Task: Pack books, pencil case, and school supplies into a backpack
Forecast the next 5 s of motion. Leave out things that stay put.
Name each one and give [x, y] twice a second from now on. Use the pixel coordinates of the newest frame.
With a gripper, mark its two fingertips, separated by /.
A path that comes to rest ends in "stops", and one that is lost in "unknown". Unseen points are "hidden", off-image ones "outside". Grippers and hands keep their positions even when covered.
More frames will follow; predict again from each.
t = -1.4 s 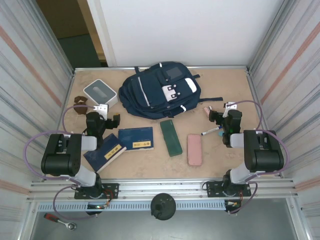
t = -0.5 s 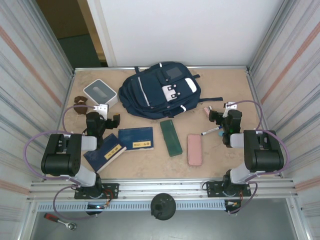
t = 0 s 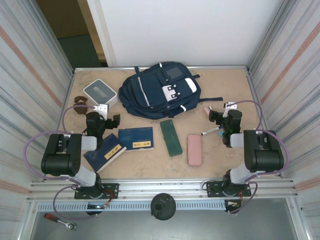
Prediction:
robot's left gripper: [108, 111]/[123, 117] [107, 111]/[122, 117] [87, 109]/[104, 104] [126, 117]/[139, 117] [138, 114]/[152, 114] [144, 116]/[156, 115] [152, 120]/[163, 118] [154, 120]/[165, 117] [154, 117]/[164, 114] [154, 115]/[163, 111] [161, 109]/[162, 109]
robot's right gripper: [214, 110]/[231, 111] [215, 110]/[231, 112] [236, 91]/[254, 100] [197, 107]/[214, 111] [183, 108]/[196, 114] [178, 104]/[183, 109] [180, 102]/[180, 102] [178, 97]/[179, 97] [178, 97]/[178, 97] [178, 98]/[178, 98] [182, 98]/[183, 100]

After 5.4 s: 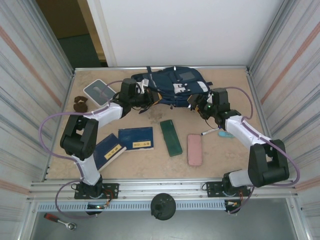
navy backpack: [170, 88] [172, 89] [171, 89] [170, 90] [169, 90] [168, 91] [167, 93] stops
robot's left gripper: [165, 102]/[165, 102] [165, 103]/[165, 103] [158, 104]/[161, 102] [150, 112]/[156, 114] [155, 107]/[160, 119] [161, 110]/[161, 110] [155, 101]/[155, 101] [155, 104]/[155, 104] [154, 100]/[155, 108] [162, 118]/[166, 128] [164, 108]/[169, 116]
robot's right gripper: [189, 100]/[195, 107] [185, 99]/[191, 108] [185, 104]/[185, 104] [184, 104]/[184, 105] [183, 99]/[183, 100] [181, 98]/[183, 102] [176, 99]/[190, 95] [171, 104]/[179, 93] [173, 100]/[173, 100] stops

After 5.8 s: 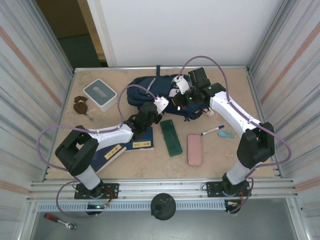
robot's left gripper: [166, 107]/[166, 108] [159, 108]/[159, 109] [153, 110]/[153, 110] [147, 111]/[147, 111] [149, 111]/[151, 113] [148, 113]/[151, 117] [150, 114]/[154, 118] [151, 114]/[152, 115] [147, 112]/[148, 113] [147, 114]/[148, 114] [151, 118]/[151, 118]
robot's right gripper: [173, 99]/[173, 99] [172, 100]/[172, 100] [173, 101]/[174, 101] [177, 102]/[177, 102] [177, 102]/[177, 102] [177, 102]/[177, 102] [177, 102]/[177, 102] [177, 102]/[177, 102] [178, 103]/[178, 103] [180, 103]/[180, 103] [177, 106]/[182, 99]

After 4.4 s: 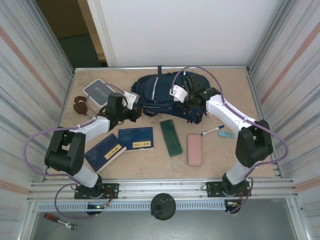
navy backpack: [170, 95] [171, 95] [172, 96] [172, 96] [174, 97] [171, 97] [163, 94] [164, 93] [165, 92] [165, 92] [167, 95]
robot's left gripper: [147, 113]/[147, 113] [150, 117]/[150, 117] [153, 120]/[153, 120] [153, 119]/[153, 119] [147, 114]/[147, 114] [142, 111]/[142, 111] [134, 113]/[135, 113] [144, 119]/[144, 119] [145, 119]/[145, 119] [144, 119]/[145, 119] [138, 115]/[138, 115]
robot's right gripper: [179, 103]/[179, 102] [180, 105]/[184, 100] [158, 113]/[163, 105] [157, 113]/[158, 112] [166, 108]/[166, 108] [166, 103]/[166, 103] [154, 100]/[154, 100] [169, 108]/[171, 104] [149, 111]/[153, 104] [147, 111]/[147, 110] [160, 106]/[160, 106]

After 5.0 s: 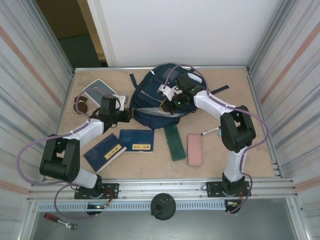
navy backpack: [167, 95] [168, 94] [174, 99] [175, 101] [175, 101] [176, 101] [175, 105] [175, 106] [176, 105] stops
robot's left gripper: [138, 115]/[138, 115] [139, 109]/[139, 109] [151, 120]/[151, 120] [153, 124]/[153, 124] [152, 124]/[153, 124] [151, 123]/[151, 123] [141, 117]/[141, 117] [143, 112]/[143, 112] [146, 107]/[147, 107] [149, 101]/[149, 101] [150, 99]/[150, 99]
robot's right gripper: [160, 106]/[160, 106] [165, 100]/[165, 100] [177, 109]/[178, 108] [162, 114]/[167, 107] [156, 117]/[158, 113] [161, 116]/[161, 116] [165, 112]/[166, 112] [172, 107]/[172, 107] [174, 106]/[174, 106] [173, 103]/[173, 102] [173, 103]/[173, 103]

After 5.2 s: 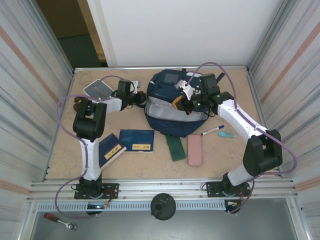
navy backpack: [178, 103] [177, 102] [176, 100] [175, 99] [173, 98] [169, 92] stops
robot's left gripper: [151, 98]/[151, 98] [146, 99]/[150, 99] [132, 89]/[139, 92] [135, 98]/[144, 103] [150, 114]/[158, 117] [158, 117]/[165, 120] [156, 113]/[164, 117] [133, 121]/[145, 123] [131, 133]/[140, 132] stops
robot's right gripper: [173, 103]/[173, 103] [171, 99]/[171, 99] [165, 92]/[165, 92] [168, 122]/[171, 116] [196, 108]/[205, 110] [183, 93]/[190, 96] [188, 94]/[198, 96] [163, 120]/[176, 118] [144, 136]/[155, 136] [146, 138]/[152, 140] [150, 136]/[150, 136]

